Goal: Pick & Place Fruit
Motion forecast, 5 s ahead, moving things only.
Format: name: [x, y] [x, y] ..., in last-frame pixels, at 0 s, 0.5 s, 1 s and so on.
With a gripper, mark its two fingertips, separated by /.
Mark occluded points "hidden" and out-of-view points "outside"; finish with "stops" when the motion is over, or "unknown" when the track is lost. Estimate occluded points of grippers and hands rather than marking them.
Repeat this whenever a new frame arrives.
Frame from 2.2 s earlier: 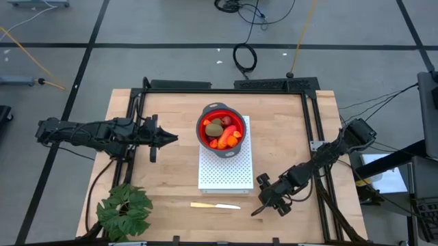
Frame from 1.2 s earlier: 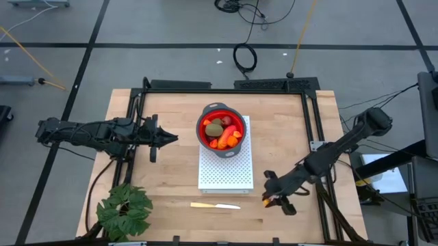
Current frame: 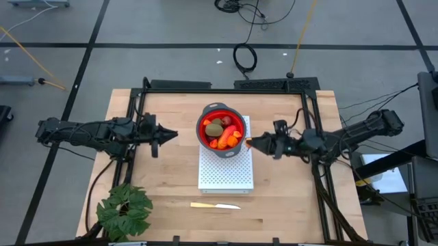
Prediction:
small orange fruit: [248, 143] [248, 144] [246, 134] [244, 123] [237, 118] [232, 118] [232, 122] [233, 126] [228, 128] stops
robot's right gripper: [246, 142]/[245, 140] [246, 142]/[245, 144] [244, 134]/[244, 131] [242, 123]/[243, 118] [233, 119]/[234, 114] [225, 125]/[227, 119] [229, 129]/[230, 123] [229, 131]/[230, 125] [229, 132]/[230, 125] [233, 134]/[233, 131] [244, 133]/[244, 133]

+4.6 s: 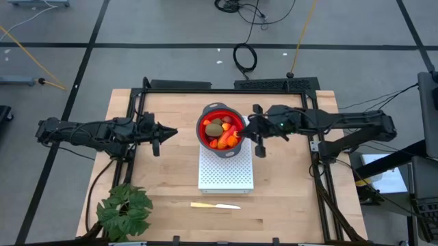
robot's left gripper: [178, 131]/[178, 131] [178, 132]/[178, 133] [185, 140]/[185, 141] [199, 154]/[199, 154] [207, 181]/[207, 181] [210, 204]/[210, 204] [205, 217]/[205, 218] [203, 214]/[203, 214] [197, 213]/[197, 213] stops
robot's right gripper: [236, 135]/[236, 134] [246, 132]/[246, 132] [255, 133]/[255, 133] [271, 135]/[271, 135] [276, 135]/[276, 135] [275, 136]/[275, 136] [275, 140]/[275, 140] stops

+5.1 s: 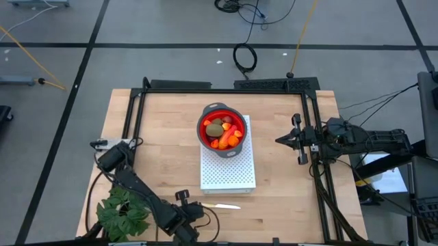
knife with yellow handle: [215, 206] [215, 206] [215, 206] [215, 206] [215, 206] [216, 206] [218, 208] [216, 209] [212, 211] [223, 214] [234, 209]
robot's left gripper: [195, 211]/[195, 211] [197, 208]/[197, 208] [198, 205]/[199, 208] [203, 202]/[204, 211] [206, 200]/[206, 209] [205, 201]/[206, 210] [206, 207]/[206, 211] [207, 212]/[207, 214] [202, 214]/[202, 216] [207, 218]/[208, 220] [223, 204]/[224, 207]

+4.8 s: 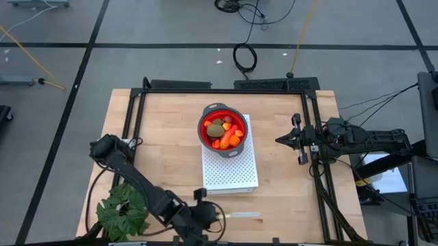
knife with yellow handle: [234, 215] [235, 199] [236, 182] [234, 176] stops
robot's left gripper: [219, 217]/[219, 220] [223, 180]/[223, 183] [223, 170]/[223, 172] [224, 173]/[224, 176] [221, 175]/[221, 177] [221, 175]/[222, 178] [221, 173]/[221, 180] [217, 175]/[218, 180] [215, 192]/[216, 194] [220, 209]/[220, 209] [216, 209]/[217, 209]

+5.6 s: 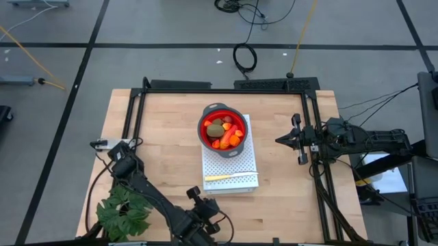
robot's left gripper: [214, 200]/[214, 200] [214, 196]/[214, 196] [211, 194]/[211, 194] [207, 191]/[207, 191] [205, 189]/[205, 189] [202, 189]/[203, 189] [200, 189]/[200, 189] [202, 191]/[202, 191] [207, 187]/[207, 187] [204, 186]/[204, 186] [198, 195]/[198, 196]

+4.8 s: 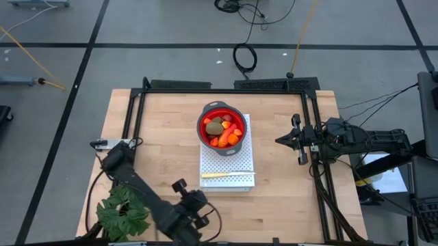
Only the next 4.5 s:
robot's left gripper: [202, 191]/[202, 192] [194, 181]/[194, 181] [179, 163]/[179, 163] [176, 158]/[176, 158] [172, 150]/[172, 150] [161, 138]/[161, 138] [160, 143]/[160, 143] [160, 142]/[160, 142] [168, 147]/[168, 147] [170, 147]/[170, 147]

